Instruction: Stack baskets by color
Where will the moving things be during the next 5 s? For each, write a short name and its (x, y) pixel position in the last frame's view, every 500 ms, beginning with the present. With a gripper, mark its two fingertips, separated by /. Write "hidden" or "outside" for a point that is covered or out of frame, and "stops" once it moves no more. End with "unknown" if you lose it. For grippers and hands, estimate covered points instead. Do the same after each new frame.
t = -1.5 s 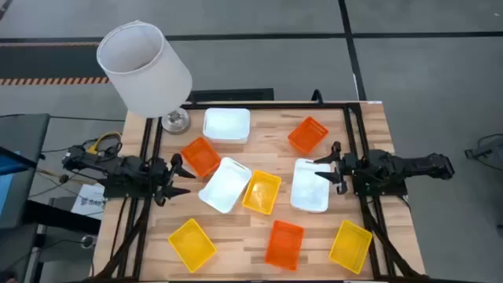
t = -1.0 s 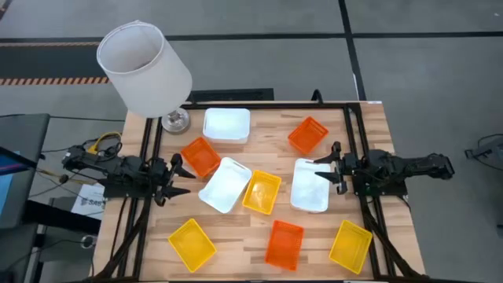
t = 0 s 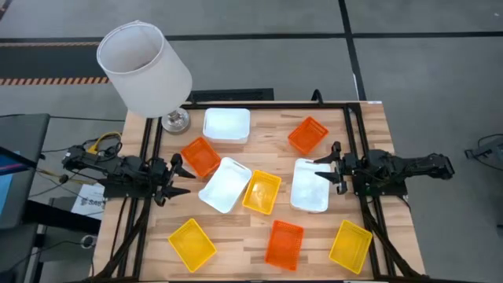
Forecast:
robot's left gripper: (195, 179)/(190, 191) (195, 179)/(189, 191) (195, 178)/(190, 188) (195, 161)/(193, 167) (193, 154)/(191, 156) (185, 147)/(178, 146) (174, 137)/(164, 137) (186, 140)/(180, 141) stops
robot's right gripper: (315, 173)/(314, 162) (315, 173)/(314, 162) (315, 173)/(314, 162) (315, 173)/(314, 162) (317, 162)/(314, 158) (317, 152)/(315, 151) (337, 141)/(331, 139) (333, 199)/(336, 195) (355, 231)/(360, 221) (348, 228)/(354, 216) (349, 222)/(350, 221)

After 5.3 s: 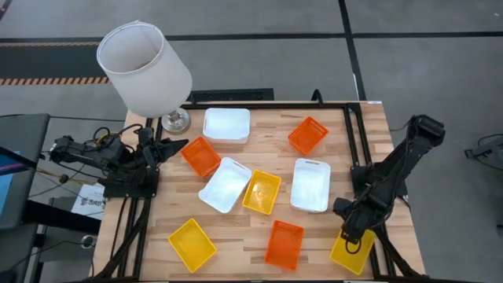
yellow basket: (351, 248) (313, 208) (279, 180) (266, 192) stops
white basket: (225, 185) (225, 185) (225, 185) (225, 185) (225, 185) (225, 185) (226, 184) (228, 182) (230, 182) (236, 179) (266, 175)
robot's right gripper: (350, 226)/(351, 226) (318, 184)/(318, 183) (271, 158)/(271, 157) (262, 173)/(263, 172) (263, 173)/(264, 170) (260, 168)/(262, 159) (241, 168)/(243, 160) (238, 170)/(241, 162) (243, 165)/(243, 165) (236, 157)/(236, 156) (274, 151)/(274, 151)

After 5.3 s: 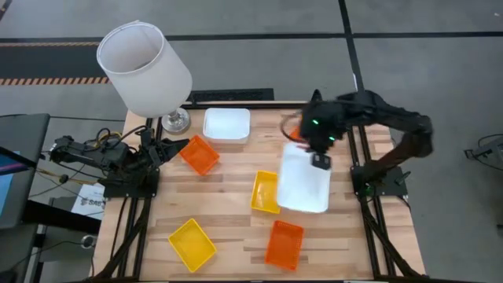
white basket: (303, 178) (317, 185) stops
robot's right gripper: (307, 152)/(307, 152) (318, 163)/(318, 163) (315, 160)/(315, 160) (312, 162)/(312, 162) (314, 160)/(314, 160) (315, 159)/(315, 159) (316, 163)/(316, 163) (316, 162)/(316, 160) (313, 159)/(314, 151) (283, 119)/(288, 111) (256, 115)/(263, 108)

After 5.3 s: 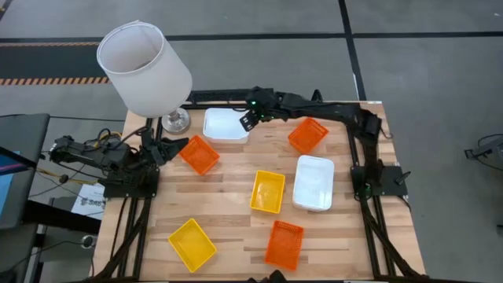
white basket: (226, 125) (228, 125) (232, 137) (238, 126) (247, 138) (253, 150) (253, 150) (252, 150) (254, 151) (253, 143) (267, 112)
robot's right gripper: (247, 117)/(255, 112) (244, 131)/(252, 126) (250, 130)/(252, 129) (258, 116)/(259, 116) (275, 137)/(276, 136) (277, 142)/(282, 137) (253, 132)/(252, 119) (249, 140)/(247, 129) (249, 144)/(247, 137) (251, 129)/(251, 129) (275, 101)/(275, 100)

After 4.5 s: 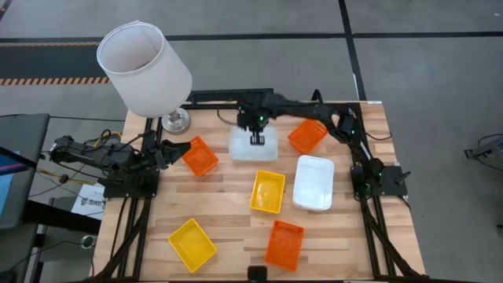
white basket: (253, 143) (267, 112) (307, 124) (319, 156) (318, 175) (319, 176) (318, 176) (316, 174) (315, 176) (316, 179) (316, 181)
robot's right gripper: (251, 129)/(251, 129) (275, 101)/(275, 100) (328, 120)/(328, 120) (335, 159)/(335, 159) (336, 175)/(336, 175) (337, 177)/(337, 177) (338, 176)/(338, 176) (334, 173)/(334, 173) (333, 175)/(333, 175) (335, 180)/(335, 180) (333, 180)/(336, 180)

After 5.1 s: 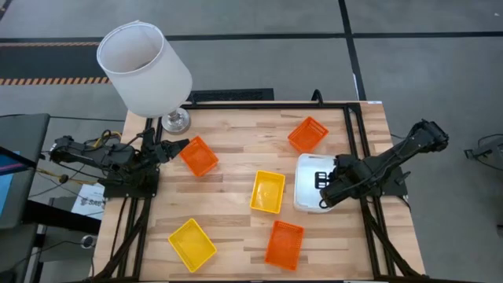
robot's left gripper: (188, 140)/(189, 141) (188, 140)/(188, 141) (189, 141)/(188, 141) (193, 152)/(193, 154) (202, 167)/(206, 168) (201, 162)/(202, 161) (199, 160)/(201, 160) (200, 161)/(201, 161) stops
robot's right gripper: (333, 181)/(337, 181) (332, 172)/(341, 171) (309, 138)/(316, 137) (269, 160)/(273, 157) (276, 141)/(282, 136) (289, 184)/(293, 177) (299, 233)/(305, 223) (291, 234)/(296, 221) (286, 230)/(288, 222) (286, 229)/(286, 228) (284, 223)/(284, 223)

